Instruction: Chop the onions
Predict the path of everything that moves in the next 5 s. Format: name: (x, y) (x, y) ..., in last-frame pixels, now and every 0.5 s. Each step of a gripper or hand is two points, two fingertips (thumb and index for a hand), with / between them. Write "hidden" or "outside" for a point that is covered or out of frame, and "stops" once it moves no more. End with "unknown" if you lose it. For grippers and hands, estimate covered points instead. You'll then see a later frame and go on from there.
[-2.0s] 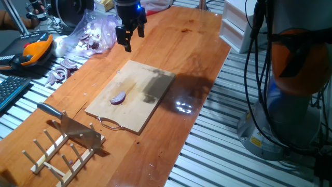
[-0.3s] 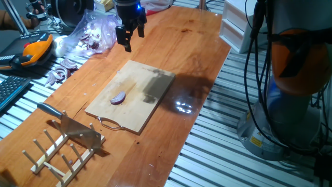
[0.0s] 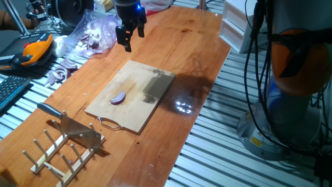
human hand: (37, 17)/(40, 20) (37, 17)/(40, 20) (37, 17)/(40, 20) (38, 16)/(40, 20) (38, 16)/(40, 19) (37, 15)/(40, 18) (36, 10)/(38, 13) (34, 1)/(37, 4) outside outside (16, 2)/(19, 5)
gripper: (128, 51)/(141, 38) (128, 51)/(141, 38) (130, 51)/(140, 40) (134, 50)/(138, 44) (136, 48)/(136, 47) (136, 48)/(136, 48) (136, 48)/(136, 48) (135, 48)/(135, 48) (135, 48)/(135, 48) (118, 47)/(119, 46) (105, 63)/(106, 62)

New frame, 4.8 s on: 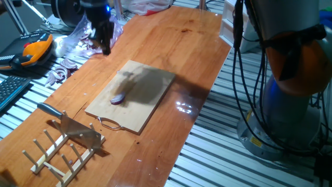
gripper: (107, 55)/(108, 54) (103, 72)/(103, 72) (93, 81)/(93, 81) (87, 87)/(87, 87) (84, 91)/(86, 89) (74, 108)/(81, 103) (72, 116)/(79, 111) (70, 121)/(77, 116) (70, 126)/(78, 121) stops

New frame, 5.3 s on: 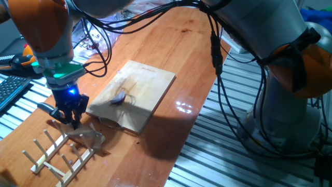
steel cleaver: (74, 129) (74, 128) (68, 126) (64, 115) (69, 97) (80, 88) (93, 81) (98, 80) stops
gripper: (73, 127)/(77, 125) (74, 128)/(75, 127) (65, 128)/(65, 128) (62, 114)/(63, 114) (67, 94)/(68, 94) (79, 87)/(79, 87) (93, 80)/(94, 80) (98, 79)/(99, 79) stops

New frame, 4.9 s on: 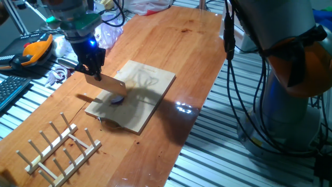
steel cleaver: (99, 81) (102, 70) (103, 77) (104, 79) (104, 77) (106, 72) (105, 75) (106, 86) (107, 91) (107, 92) (107, 94)
gripper: (98, 79)/(99, 79) (102, 68)/(102, 68) (102, 75)/(103, 75) (103, 78)/(103, 78) (104, 74)/(105, 74) (106, 70)/(106, 70) (105, 74)/(105, 74) (105, 84)/(105, 84) (106, 90)/(107, 89) (106, 91)/(106, 90) (107, 93)/(107, 92)

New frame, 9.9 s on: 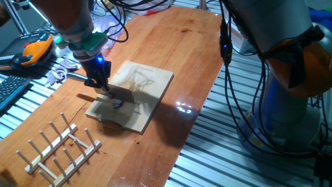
steel cleaver: (107, 90) (108, 92) (110, 93) (111, 95) (111, 96) (109, 91) (110, 91) stops
gripper: (105, 90)/(106, 90) (106, 90)/(106, 90) (107, 93)/(108, 92) (108, 94)/(109, 94) (109, 97)/(109, 96) (106, 91)/(107, 90) (107, 89)/(107, 88) (108, 91)/(109, 90) (109, 93)/(110, 92) (109, 94)/(110, 94) (108, 90)/(109, 90)

